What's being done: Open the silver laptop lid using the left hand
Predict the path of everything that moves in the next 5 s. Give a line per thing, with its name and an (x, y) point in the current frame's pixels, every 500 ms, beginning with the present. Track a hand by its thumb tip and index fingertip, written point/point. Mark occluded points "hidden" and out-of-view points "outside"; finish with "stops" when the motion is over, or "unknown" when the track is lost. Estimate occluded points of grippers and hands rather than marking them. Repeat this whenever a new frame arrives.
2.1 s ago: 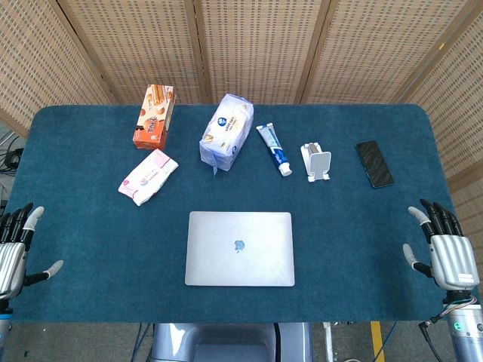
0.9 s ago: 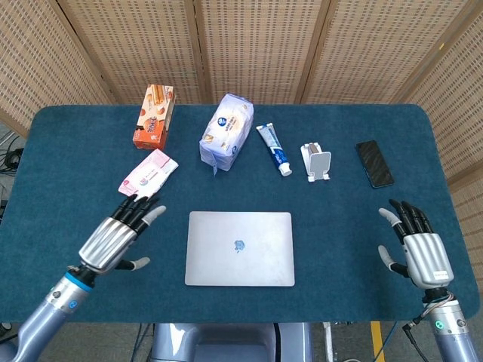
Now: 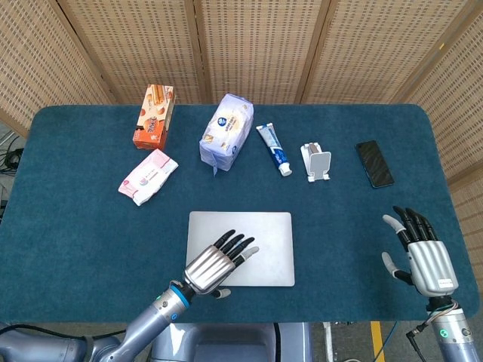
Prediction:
silver laptop: (240, 249) (240, 249) (240, 249) (240, 249) (240, 247) (241, 246) (242, 238) (243, 230) (243, 225) stops
left robot hand: (229, 292)/(258, 248) (240, 292)/(267, 251) (242, 290)/(268, 249) (244, 289)/(269, 248) (244, 287)/(268, 244) (245, 284)/(270, 243) (248, 274)/(271, 239) (250, 259)/(277, 229) (253, 239)/(278, 212) (251, 224)/(273, 196) (248, 218)/(270, 189)
right robot hand: (383, 253)/(383, 216) (391, 254)/(393, 217) (398, 254)/(400, 217) (401, 254)/(404, 217) (403, 254)/(407, 217) (403, 254)/(408, 217) (404, 254)/(409, 216) (404, 253)/(408, 216) (397, 251)/(399, 214) (370, 250)/(365, 213) (328, 261)/(316, 230)

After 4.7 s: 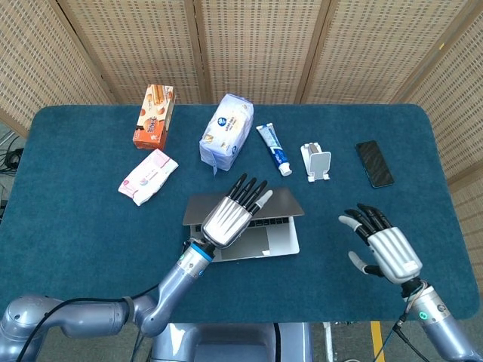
silver laptop: (242, 225) (242, 225) (242, 225) (242, 225) (242, 225) (242, 225) (242, 222) (241, 214) (240, 206) stops
left robot hand: (249, 220)/(272, 192) (247, 216)/(269, 187) (246, 213)/(269, 184) (245, 211)/(269, 182) (243, 209)/(266, 180) (237, 202)/(258, 172) (228, 191)/(247, 159) (219, 176)/(236, 143) (213, 165)/(227, 129) (208, 158)/(221, 122) (209, 160)/(223, 119)
right robot hand: (350, 253)/(340, 217) (309, 268)/(295, 241) (294, 270)/(280, 245) (286, 271)/(271, 250) (284, 272)/(269, 252) (284, 273)/(269, 252) (285, 273)/(270, 252) (286, 273)/(271, 252) (286, 272)/(271, 252) (287, 272)/(272, 251) (285, 270)/(270, 248)

